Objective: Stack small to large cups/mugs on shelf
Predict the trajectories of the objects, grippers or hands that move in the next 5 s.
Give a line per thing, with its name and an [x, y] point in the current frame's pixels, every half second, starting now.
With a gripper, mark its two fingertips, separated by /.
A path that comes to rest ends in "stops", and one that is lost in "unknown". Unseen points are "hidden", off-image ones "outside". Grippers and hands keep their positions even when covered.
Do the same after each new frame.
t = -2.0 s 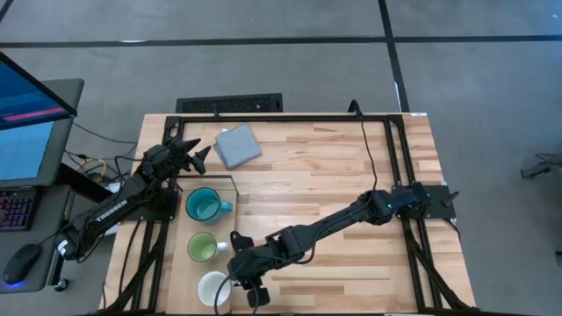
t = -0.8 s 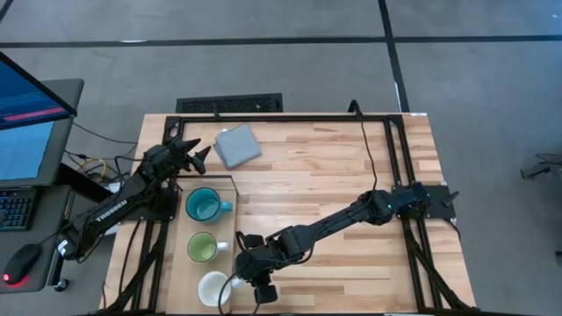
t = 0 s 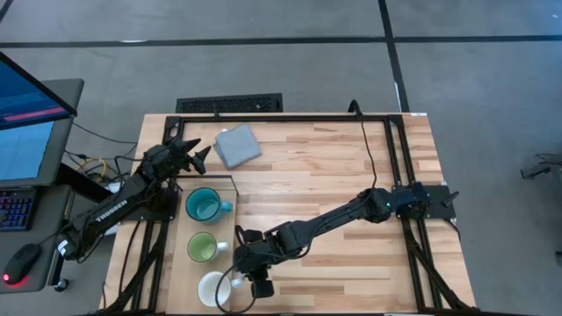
robot's right gripper: [245, 277]/[244, 268] [248, 279]/[247, 270] [244, 283]/[242, 274] [238, 289]/[236, 280] [242, 287]/[240, 278] [240, 285]/[239, 276] [240, 282]/[239, 273] [237, 284]/[236, 275] [247, 283]/[247, 275] [240, 284]/[239, 275] [241, 242]/[243, 234]

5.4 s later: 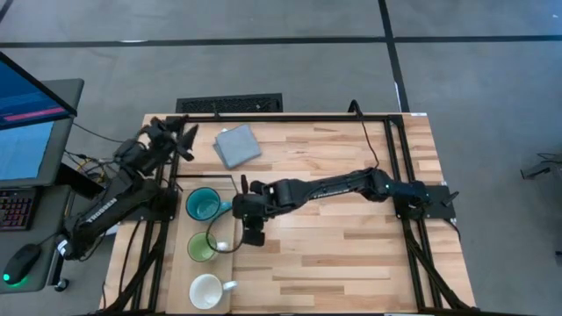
robot's left gripper: [187, 114]/[197, 123] [154, 113]/[159, 128] [156, 147]/[155, 163] [162, 155]/[161, 171] [149, 136]/[155, 149] [163, 136]/[165, 148] [191, 121]/[194, 132] [203, 135]/[206, 147] [224, 172]/[225, 187] [228, 216]/[225, 231] [236, 260]/[231, 274]
robot's right gripper: [245, 222]/[246, 214] [248, 181]/[249, 172] [244, 149]/[245, 139] [265, 147]/[266, 138] [291, 143]/[294, 136] [291, 147]/[293, 140] [292, 143]/[295, 136] [294, 141]/[297, 135] [298, 138]/[302, 132] [300, 146]/[304, 139] [300, 152]/[303, 144]

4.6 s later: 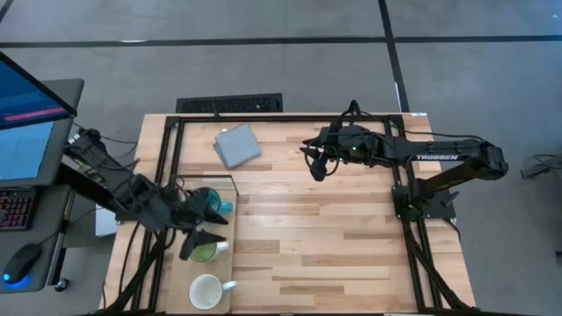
white mug: [208, 291] [208, 291] [208, 291] [208, 291] [208, 291] [207, 292] [205, 294] [202, 296] [197, 296] stops
robot's left gripper: [229, 222]/[227, 237] [231, 270]/[226, 283] [235, 288]/[232, 301] [232, 280]/[230, 296] [230, 276]/[230, 291] [227, 276]/[227, 291] [223, 281]/[223, 296] [218, 283]/[218, 298] [213, 285]/[212, 300] stops

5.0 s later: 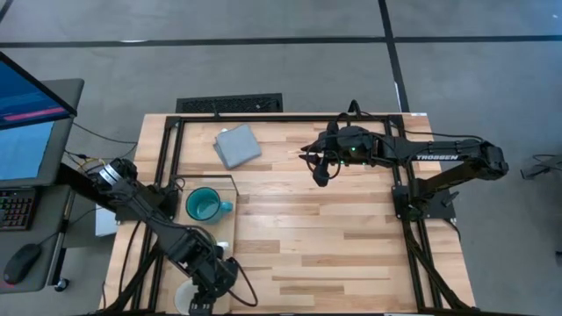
robot's left gripper: [216, 285]/[213, 301] [217, 288]/[214, 304] [230, 278]/[226, 293] [240, 215]/[240, 232] [191, 143]/[201, 158] [189, 157]/[195, 171] [196, 163]/[198, 178] [197, 148]/[203, 160] [200, 146]/[207, 155] stops
robot's right gripper: [299, 156]/[302, 149] [299, 156]/[302, 149] [299, 156]/[301, 148] [301, 152]/[303, 144] [320, 137]/[322, 129] [335, 126]/[338, 118] [333, 127]/[337, 120] [359, 138]/[362, 131] [364, 147]/[366, 141] [362, 153]/[364, 146] [361, 147]/[364, 142]

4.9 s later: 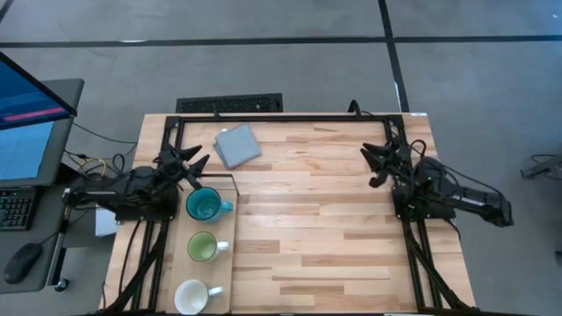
robot's left gripper: [203, 147]/[210, 156] [199, 141]/[208, 148] [200, 140]/[209, 147] [200, 139]/[208, 147] [187, 131]/[197, 139] [167, 123]/[180, 127] [147, 123]/[161, 122] [156, 124]/[169, 126] stops
robot's right gripper: [360, 150]/[362, 144] [366, 137]/[370, 132] [367, 136]/[371, 132] [365, 138]/[369, 134] [362, 140]/[367, 136] [362, 140]/[367, 137] [363, 140]/[367, 136] [366, 136]/[371, 133] [367, 136]/[371, 133] [367, 136]/[372, 133] [371, 128]/[376, 124]

